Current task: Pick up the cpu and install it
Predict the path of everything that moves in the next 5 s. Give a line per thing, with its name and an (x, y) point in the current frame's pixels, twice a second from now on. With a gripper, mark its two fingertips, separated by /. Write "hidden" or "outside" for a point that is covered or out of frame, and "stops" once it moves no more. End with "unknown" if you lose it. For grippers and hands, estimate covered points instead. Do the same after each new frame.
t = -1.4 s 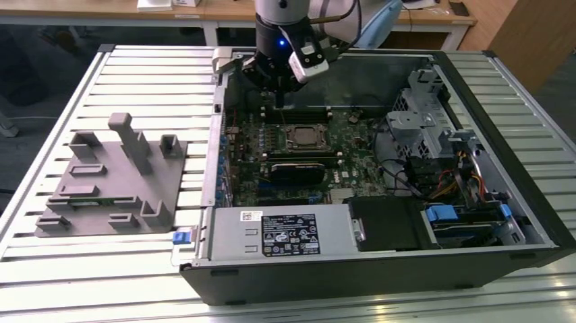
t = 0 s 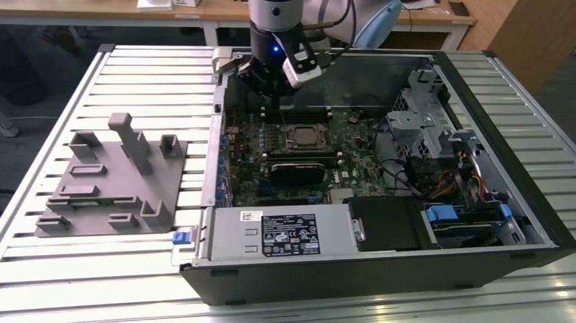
metal CPU socket lever: (283, 117) (283, 117) (283, 117) (283, 117) (283, 117) (283, 117) (284, 116) (287, 116) (291, 117) (295, 117) (298, 118)
gripper: (275, 114)/(275, 114) (275, 113)/(274, 113) (273, 112)/(273, 112) (273, 111)/(273, 111) (273, 110)/(273, 110) (273, 110)/(273, 110) (277, 109)/(276, 109) (282, 109)/(282, 109) (291, 109)/(291, 109) (296, 108)/(295, 108) (296, 107)/(295, 107)

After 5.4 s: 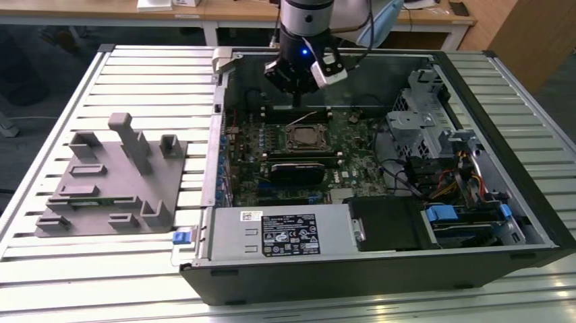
gripper: (296, 108)/(295, 108) (296, 111)/(296, 111) (300, 113)/(300, 113) (301, 114)/(301, 114) (302, 116)/(302, 116) stops

